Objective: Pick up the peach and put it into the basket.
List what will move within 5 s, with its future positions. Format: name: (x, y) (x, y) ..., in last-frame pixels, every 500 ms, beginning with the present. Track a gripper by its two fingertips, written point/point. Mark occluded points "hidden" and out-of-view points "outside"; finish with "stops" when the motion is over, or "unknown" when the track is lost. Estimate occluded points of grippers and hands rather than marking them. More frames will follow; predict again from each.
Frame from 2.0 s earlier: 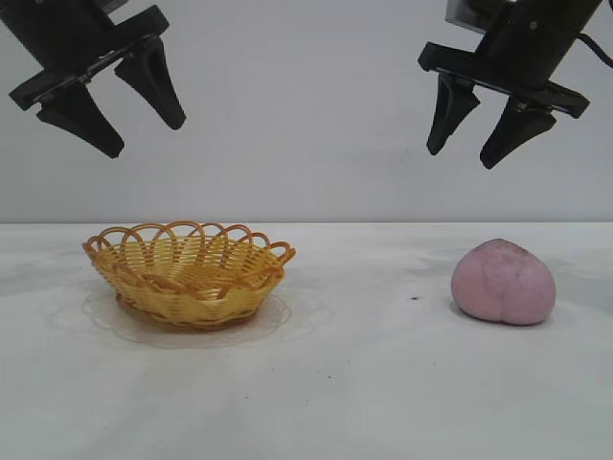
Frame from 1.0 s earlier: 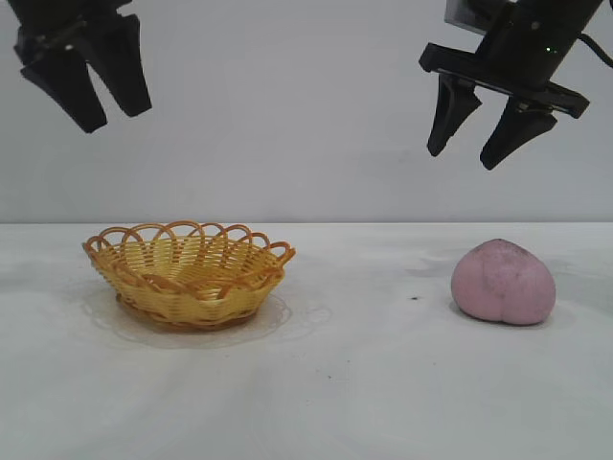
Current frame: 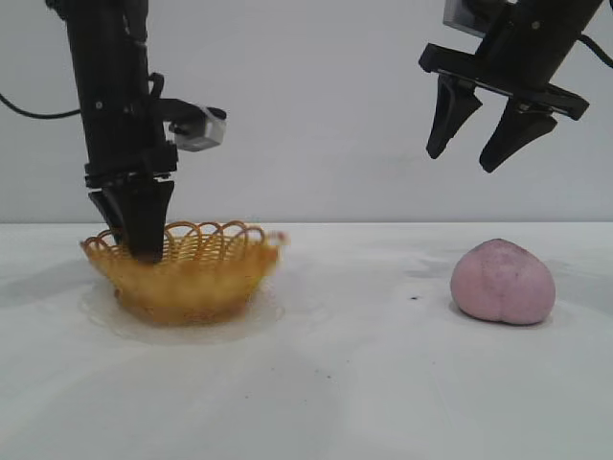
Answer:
yellow wicker basket: (184, 272) (233, 228) (275, 165) (310, 212) (304, 269) (301, 277) stops
robot's left gripper: (145, 273)/(151, 274) (168, 201)/(168, 201) (177, 148)/(177, 148) (219, 217)/(219, 217) (210, 276)/(228, 268) (155, 249)/(222, 230) (103, 150)/(146, 155) outside outside outside outside

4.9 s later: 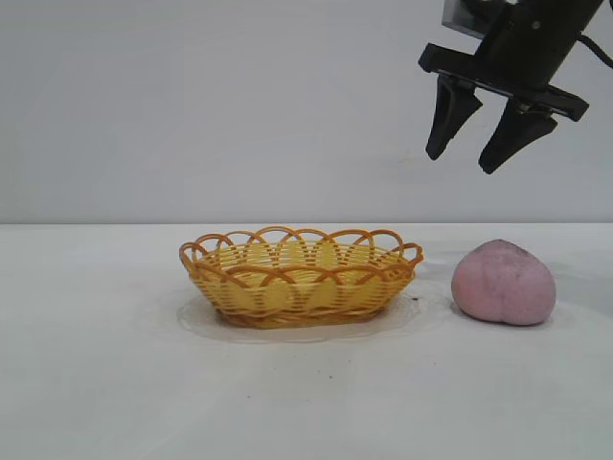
pink peach: (503, 284) (503, 284) (503, 284) (503, 284) (503, 284) (503, 284) (503, 285) (510, 280) (433, 142) (333, 220) (300, 256)
robot's right gripper: (439, 165)/(472, 175) (439, 165)/(472, 175) (437, 152)/(470, 161) (445, 138)/(478, 147) (468, 136)/(501, 144) (478, 168)/(514, 183) (487, 253)/(525, 268) (513, 274)/(513, 274) (427, 135)/(427, 135) (308, 206)/(308, 206) (280, 228)/(306, 238)

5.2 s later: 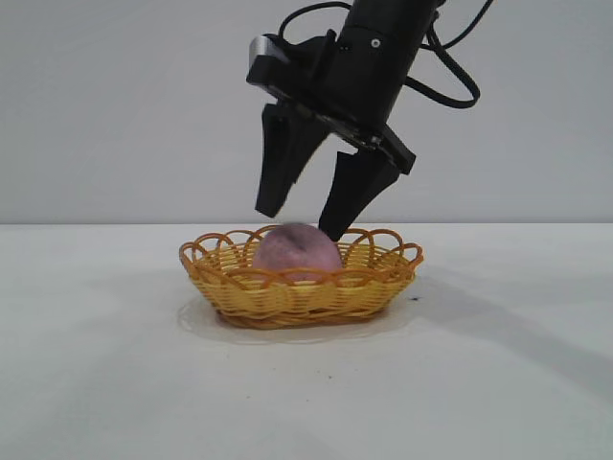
robot's right gripper: (271, 221)/(313, 239) (321, 143)/(357, 159) (470, 163)/(501, 163) (563, 159)/(611, 164) (585, 111)/outside outside outside stops

